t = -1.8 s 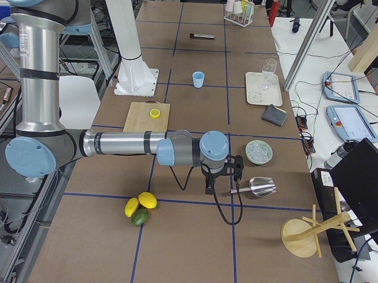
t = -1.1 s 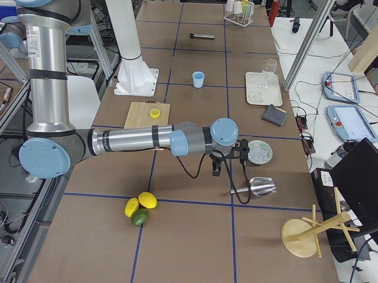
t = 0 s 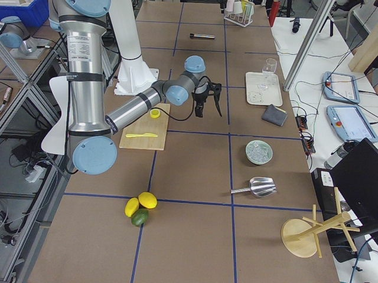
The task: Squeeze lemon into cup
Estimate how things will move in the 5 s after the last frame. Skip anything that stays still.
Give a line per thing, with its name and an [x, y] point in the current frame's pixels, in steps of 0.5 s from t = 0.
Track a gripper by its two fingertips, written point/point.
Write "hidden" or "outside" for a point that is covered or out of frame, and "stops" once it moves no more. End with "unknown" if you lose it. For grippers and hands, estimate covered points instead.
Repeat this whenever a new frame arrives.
robot's left gripper: [224, 10]/[222, 15] [222, 15]/[220, 20] stops
robot's right gripper: [201, 102]/[198, 115] [181, 97]/[178, 110] [165, 102]/[162, 114] [158, 106]/[155, 117] [157, 107]/[154, 119] [157, 107]/[154, 119] [158, 107]/[155, 118] [157, 106]/[154, 117] [159, 104]/[156, 114] [159, 105]/[157, 116] [159, 107]/[157, 117]

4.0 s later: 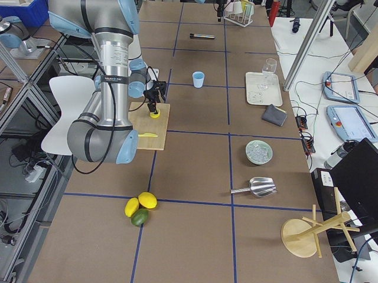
lemon slice: [155, 112] [155, 112] [155, 112] [156, 112] [157, 112] [157, 111] [157, 111] [157, 111] [159, 110] [160, 107] [164, 100]
lemon slice: [155, 113] [155, 113] [155, 113] [156, 113] [157, 112] [159, 111] [161, 110] stops
robot's right gripper: [159, 104]/[157, 114] [159, 105]/[157, 116] [159, 107]/[157, 117] [159, 108]/[157, 118] [159, 107]/[157, 118] [159, 109]/[157, 117] [159, 110]/[158, 116] [160, 111]/[159, 115] [160, 112]/[160, 114] [163, 109]/[162, 110] [163, 103]/[163, 104]

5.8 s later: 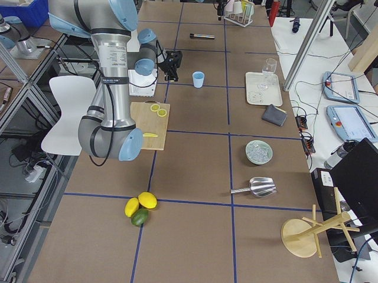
lemon slice: [174, 80] [184, 76] [194, 73] [202, 71] [201, 73] [199, 75] hidden hidden hidden hidden hidden
robot's left gripper: [221, 17]/[219, 21] [221, 17]/[219, 21] [221, 17]/[219, 21] [221, 17]/[219, 21] [221, 17]/[219, 21] [221, 17]/[219, 21] [221, 17]/[219, 22] [218, 23]/[216, 28] [213, 26]/[211, 32] [208, 32]/[206, 37] [207, 33]/[205, 38]
robot's right gripper: [179, 78]/[178, 80] [196, 70]/[196, 71] [208, 68]/[208, 69] [207, 71]/[207, 72] [206, 73]/[205, 74] [206, 69]/[204, 75] [205, 67]/[202, 76] [211, 74]/[210, 84] [224, 89]/[226, 102] [225, 103]/[228, 119] [225, 105]/[228, 121]

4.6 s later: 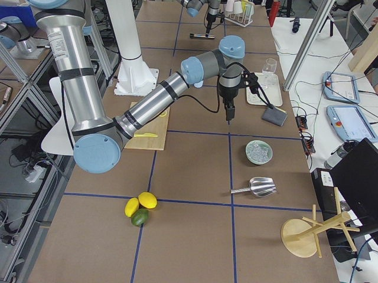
metal muddler with black tip: [202, 36] [202, 36] [202, 36] [202, 36] [202, 36] [209, 29] [219, 21] [227, 17] [227, 19] [226, 22] [223, 27]
robot's left gripper: [208, 32]/[206, 37] [207, 33]/[205, 38] [207, 33]/[205, 39] [206, 36]/[205, 39] [206, 37]/[205, 39] [208, 34]/[208, 35] [223, 20]/[222, 22] [232, 11]/[232, 13] [228, 17]/[228, 19] [230, 17]/[229, 18] [227, 19]/[226, 20]
robot's right gripper: [225, 103]/[228, 119] [225, 105]/[228, 121] [225, 104]/[228, 120] [225, 104]/[228, 120] [226, 104]/[229, 120] [226, 104]/[229, 121] [224, 109]/[226, 125] [221, 113]/[223, 130] [220, 115]/[221, 132] [221, 121]/[221, 138] [221, 144]/[219, 163]

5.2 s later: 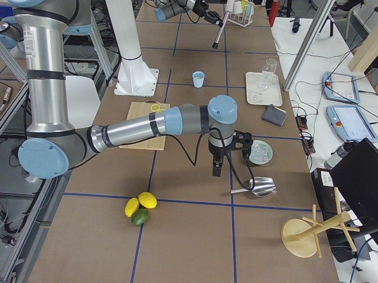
metal muddler with black tip: [221, 30] [213, 42] [205, 53] [201, 60] [201, 63] [201, 66] [201, 63] [200, 54] [201, 45] [202, 41] [204, 36]
robot's left gripper: [223, 26]/[221, 27] [209, 41]/[207, 42] [203, 50]/[202, 52] [203, 56]/[202, 58] [204, 59]/[202, 61] [203, 62]/[202, 64] [203, 64]/[201, 66] [202, 56]/[200, 58] [203, 38]/[201, 40] [208, 35]/[205, 37] [204, 34]/[201, 35]
robot's right gripper: [217, 156]/[215, 176] [202, 159]/[198, 180] [199, 160]/[195, 180] [199, 160]/[195, 180] [199, 160]/[195, 181] [199, 161]/[195, 181] [200, 161]/[195, 181] [200, 160]/[196, 180] stops

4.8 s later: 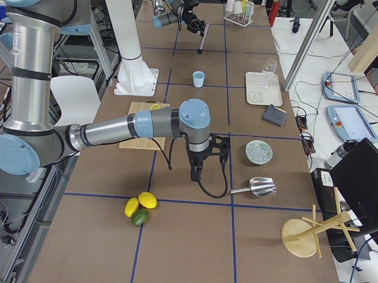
metal muddler with black tip: [203, 38] [205, 32] [203, 32] [201, 31] [199, 32] [201, 36] [203, 39] [204, 42] stops
robot's left gripper: [205, 35]/[202, 36] [207, 31]/[205, 32] [206, 27]/[204, 29] [203, 26]/[202, 27] [203, 32]/[202, 34] [204, 37]/[204, 39] [207, 41]/[207, 43] [208, 42]/[208, 44] [208, 44]/[207, 46] [208, 40]/[207, 46] [214, 31]/[214, 37]

